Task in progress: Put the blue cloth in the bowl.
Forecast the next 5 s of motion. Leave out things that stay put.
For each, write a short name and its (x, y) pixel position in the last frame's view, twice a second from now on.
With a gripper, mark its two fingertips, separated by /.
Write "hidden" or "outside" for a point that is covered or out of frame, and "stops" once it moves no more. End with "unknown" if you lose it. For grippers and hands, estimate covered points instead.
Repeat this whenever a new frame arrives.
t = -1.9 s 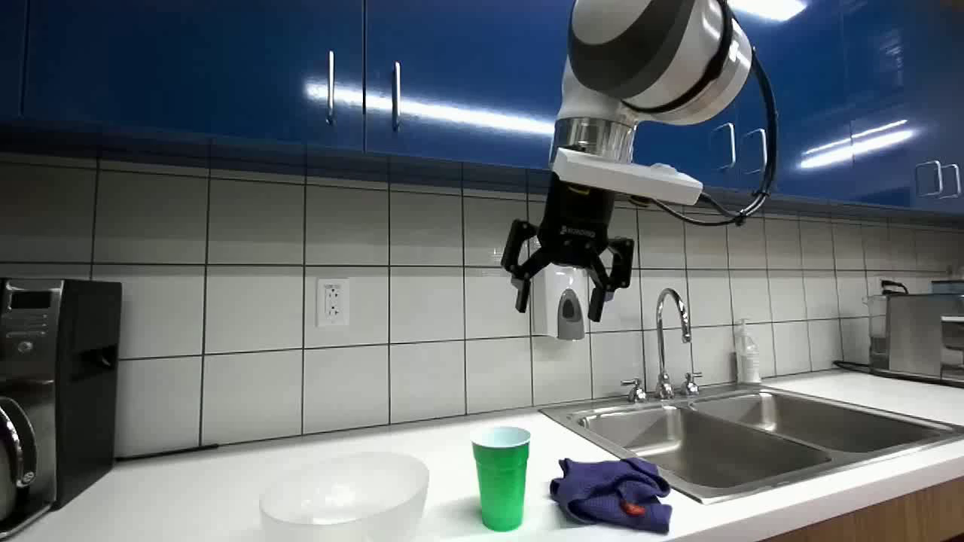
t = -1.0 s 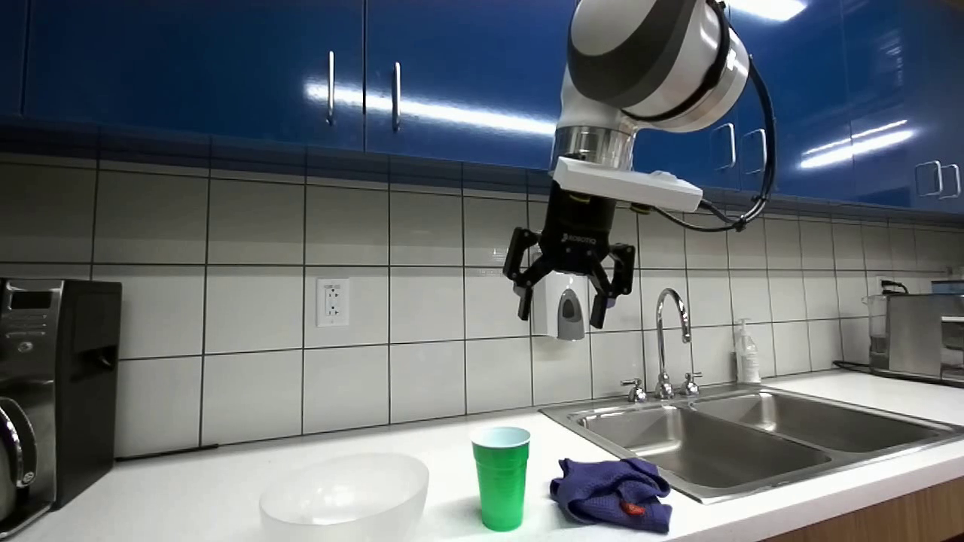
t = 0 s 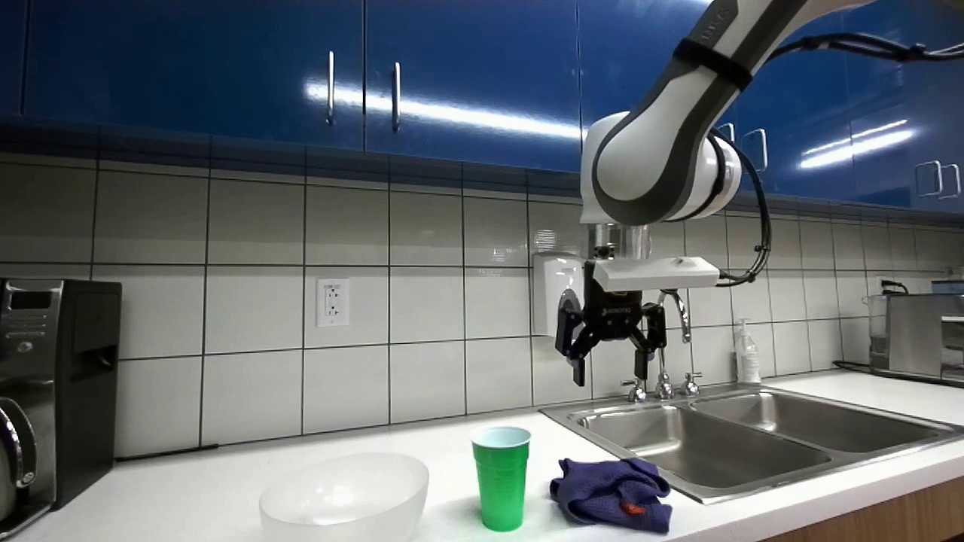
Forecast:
gripper: (637, 377)/(582, 384) (646, 396)/(594, 405) (632, 415)/(587, 428) (622, 432)/(586, 449) (636, 424)/(607, 439) (645, 439)/(628, 453) (642, 442)/(639, 457) (623, 451)/(627, 469) (609, 466)/(613, 486) (596, 465)/(600, 484) (596, 465)/(599, 485)

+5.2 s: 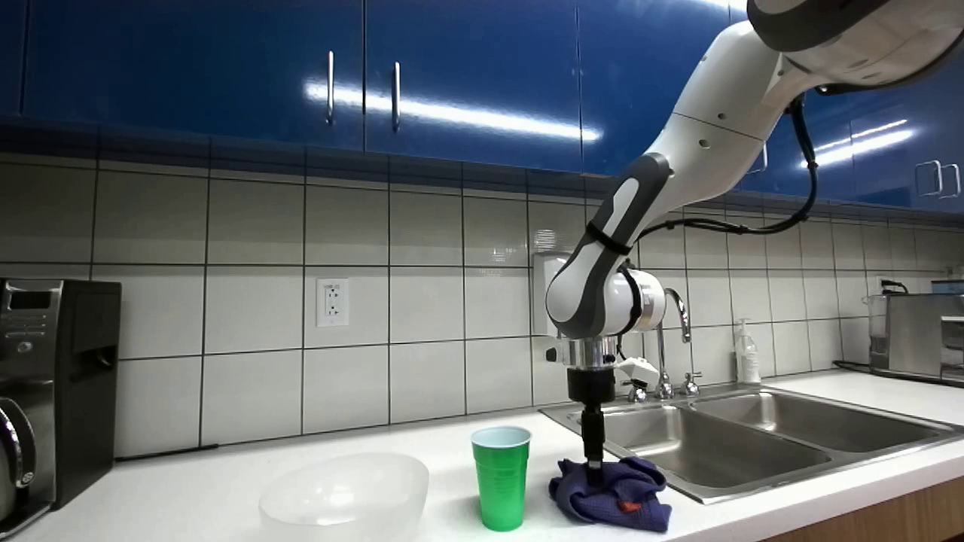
blue cloth: (610, 494) (611, 495) (613, 495) (611, 488) (608, 476) (611, 453) (614, 435) (616, 414) (612, 391) (603, 378) (588, 358)
gripper: (596, 465)/(599, 485) (602, 474)/(606, 494) (606, 484)/(613, 504) (605, 489)/(608, 498) (603, 483)/(604, 487) (608, 448)/(609, 451) (612, 426)/(612, 430) (616, 393)/(616, 396) (610, 372)/(611, 374) (600, 362)/(601, 365) (587, 336)/(589, 338)

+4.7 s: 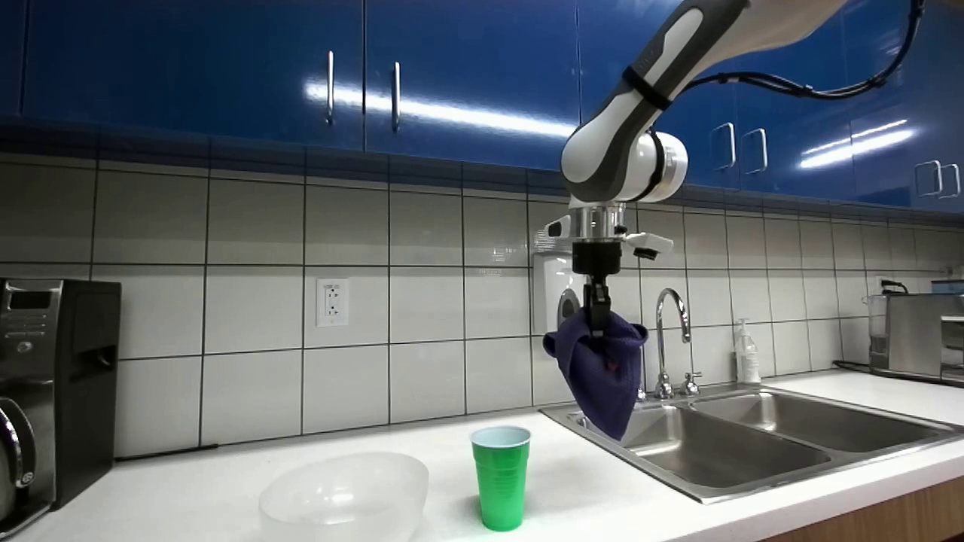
blue cloth: (598, 369) (580, 349) (549, 344) (507, 346) (454, 364) (401, 396) (367, 422) (355, 439) (349, 459) (346, 477) (344, 492)
gripper: (595, 350)/(596, 352) (576, 330)/(578, 332) (548, 323)/(551, 325) (504, 328)/(506, 330) (453, 338)/(454, 339) (398, 373)/(399, 374) (367, 394)/(368, 395) (357, 412)/(358, 414) (352, 440)/(352, 442) (351, 463)/(352, 465) (353, 463)/(355, 468)

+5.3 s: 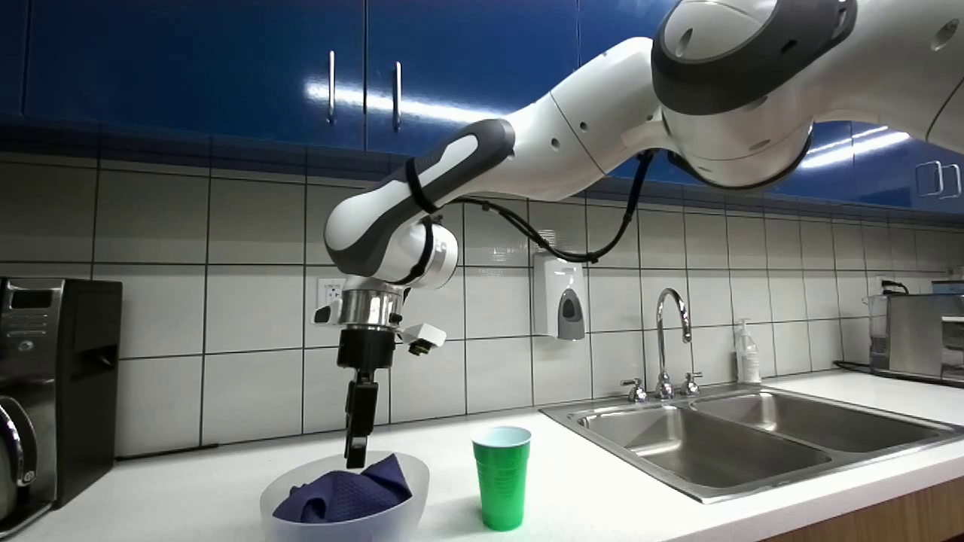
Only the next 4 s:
gripper: (352, 458)/(358, 467) (361, 444)/(371, 460) (380, 428)/(391, 447) (407, 409)/(417, 429) (447, 401)/(456, 419) (488, 399)/(495, 415) (525, 402)/(529, 418) (563, 412)/(565, 428) (593, 404)/(604, 422)

